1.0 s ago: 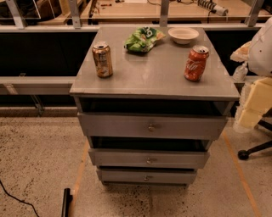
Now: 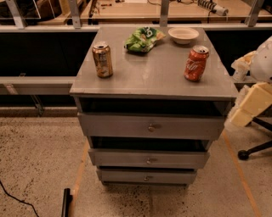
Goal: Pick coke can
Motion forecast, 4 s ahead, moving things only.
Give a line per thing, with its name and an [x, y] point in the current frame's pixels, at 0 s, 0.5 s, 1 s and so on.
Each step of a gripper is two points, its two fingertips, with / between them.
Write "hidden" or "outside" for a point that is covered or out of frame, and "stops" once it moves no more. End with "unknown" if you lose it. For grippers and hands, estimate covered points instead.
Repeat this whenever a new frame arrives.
red coke can: [196, 64] [196, 64] [196, 64] [196, 64] [196, 64] [196, 64] [196, 64] [196, 58] [191, 47]
robot gripper: [229, 127]/[233, 65] [209, 122]/[227, 73] [201, 116]/[224, 74] [197, 109]/[222, 70] [194, 98]/[218, 65] [191, 85]/[211, 60] [188, 72]/[205, 54] [186, 64]/[197, 53] [180, 52]/[190, 43]

